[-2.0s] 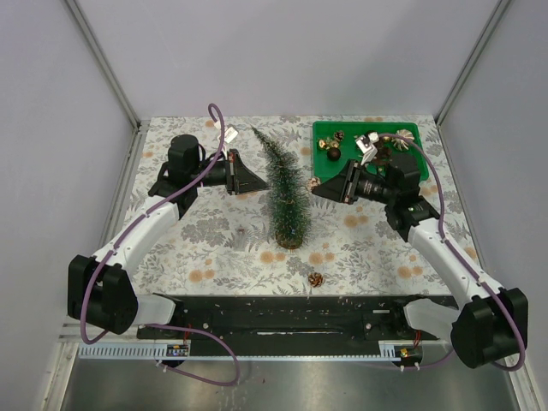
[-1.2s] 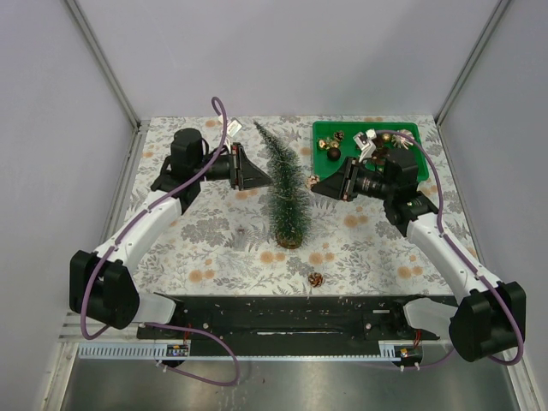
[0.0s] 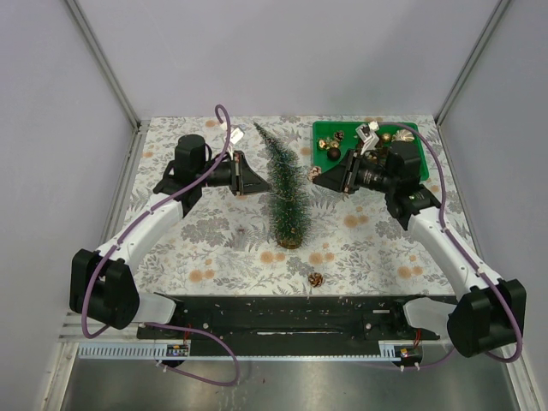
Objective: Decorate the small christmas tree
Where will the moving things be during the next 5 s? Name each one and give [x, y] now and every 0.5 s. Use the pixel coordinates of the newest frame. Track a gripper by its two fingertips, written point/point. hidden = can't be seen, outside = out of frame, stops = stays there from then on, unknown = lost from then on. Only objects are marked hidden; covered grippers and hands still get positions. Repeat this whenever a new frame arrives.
small pine cone ornament: [314, 173] [314, 172] [314, 176] [313, 176] [313, 177] [314, 181] [314, 182] [314, 183] [315, 186] [313, 187] [310, 186]
robot's right gripper: [314, 180]/[317, 180] [314, 179]/[317, 179] [313, 183]/[316, 183] [313, 182]/[316, 182] [312, 183]/[315, 183] [315, 195]/[318, 196] [312, 187]/[315, 187] [314, 189]/[316, 189] [316, 193]/[319, 193] [312, 194]/[315, 194] [310, 192]/[312, 192]

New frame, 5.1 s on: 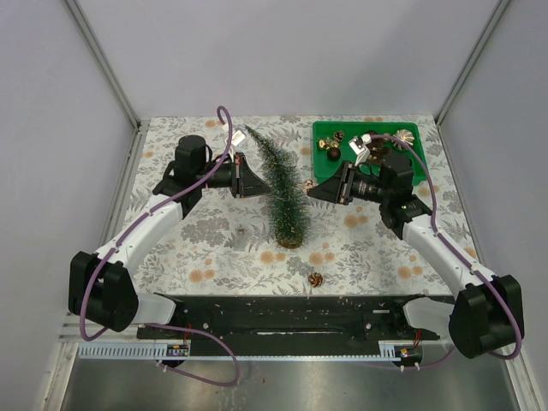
small pine cone ornament: [309, 186] [311, 190] [311, 194] [312, 195] [313, 199] [316, 207] stops
robot's left gripper: [273, 190]/[273, 190] [273, 190]/[273, 190] [273, 190]/[273, 190] [273, 190]/[273, 190] [273, 190]/[273, 190] [273, 190]/[273, 190] [269, 192]/[271, 194] [252, 184]/[262, 195] [238, 186]/[251, 197] [234, 185]/[247, 197] [231, 186]/[244, 200]
robot's right gripper: [308, 193]/[311, 193] [310, 197]/[312, 197] [311, 201]/[314, 201] [310, 201]/[316, 201] [310, 203]/[319, 203] [313, 204]/[323, 204] [325, 191]/[342, 193] [359, 145]/[381, 154] [375, 145]/[392, 153] [382, 149]/[392, 154] [383, 159]/[383, 159]

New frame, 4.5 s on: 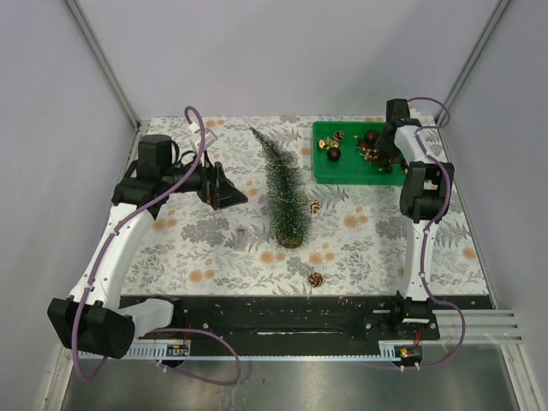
brown ribbon garland with gold beads: [377, 154] [377, 148] [377, 143] [367, 149] [369, 157] [373, 162] [368, 170] [355, 168] [350, 166] [337, 172] [300, 179]
robot's left gripper: [234, 185]/[247, 197] [231, 186]/[244, 200] [231, 182]/[244, 198] [256, 163]/[267, 189] [300, 173]/[306, 204] [329, 183]/[330, 213] [333, 173]/[333, 202] [324, 165]/[324, 195] [335, 162]/[337, 181] [331, 158]/[331, 158] [280, 133]/[280, 133]
robot's right gripper: [382, 150]/[392, 155] [383, 159]/[383, 159] [390, 120]/[390, 120] [367, 120]/[367, 120] [373, 119]/[373, 119] [382, 122]/[382, 122] [379, 125]/[379, 125] [368, 129]/[368, 129] [362, 130]/[362, 130] [360, 136]/[360, 136] [355, 132]/[355, 132]

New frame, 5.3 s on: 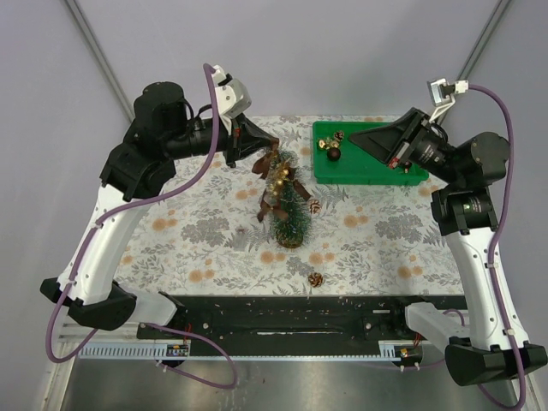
brown ribbon garland with gold beads: [277, 181] [277, 187] [273, 193] [263, 192] [262, 190] [258, 220] [256, 235] stops
robot's left gripper: [274, 139]/[274, 139] [274, 139]/[274, 139] [266, 154]/[266, 154] [250, 160]/[250, 160] [253, 154]/[253, 154] [243, 149]/[266, 163] [234, 157]/[256, 174] [227, 203]/[248, 217] [238, 211]/[256, 219] [243, 218]/[253, 221] [247, 221]/[247, 221]
robot's right gripper: [349, 135]/[349, 135] [325, 173]/[329, 169] [305, 190]/[311, 185] [304, 186]/[311, 182] [297, 165]/[308, 159] [296, 163]/[307, 156] [301, 164]/[312, 157] [311, 170]/[323, 164] [315, 172]/[326, 166] stops

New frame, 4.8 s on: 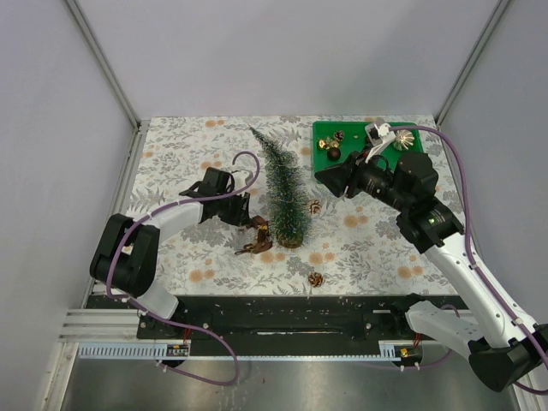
robot's left gripper: [244, 220]/[249, 222] [234, 206]/[234, 206] [232, 218]/[246, 222] [243, 213]/[257, 215] [247, 218]/[252, 219] [246, 221]/[246, 221] [240, 198]/[240, 198] [230, 168]/[232, 170] [244, 226]/[255, 235] [253, 220]/[264, 226] [257, 221]/[257, 221]
robot's right gripper: [316, 174]/[325, 169] [316, 174]/[325, 169] [319, 173]/[328, 168] [318, 174]/[327, 169] [318, 174]/[327, 169] [319, 175]/[327, 171] [320, 175]/[328, 171] [321, 174]/[329, 169] [326, 175]/[336, 169] stops

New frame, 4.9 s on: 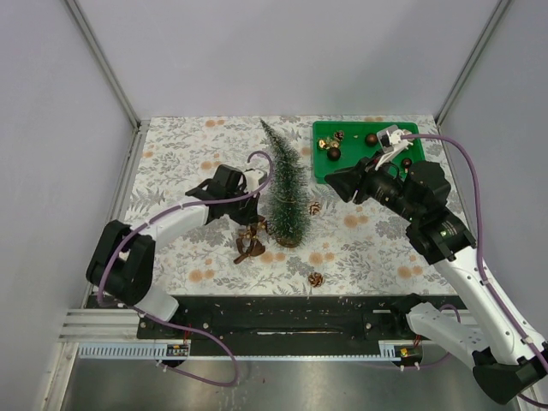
brown ribbon garland with gold beads: [251, 238] [242, 226] [233, 215] [225, 205] [235, 210] [237, 217] [256, 201] [271, 206] [278, 208] stops
robot's left gripper: [258, 221]/[258, 221] [239, 220]/[239, 220] [215, 162]/[215, 162] [230, 152]/[230, 152] [234, 152]/[234, 152] [235, 156]/[235, 157] [224, 155]/[242, 180] [236, 199]/[249, 227] [259, 200]/[261, 208] [264, 200]/[266, 224] [270, 204]/[272, 213]
robot's right gripper: [325, 176]/[335, 172] [325, 177]/[334, 172] [321, 171]/[331, 164] [265, 167]/[273, 150] [227, 187]/[234, 170] [223, 178]/[226, 173] [252, 165]/[253, 164] [262, 165]/[263, 163] [268, 164]/[269, 163] stops

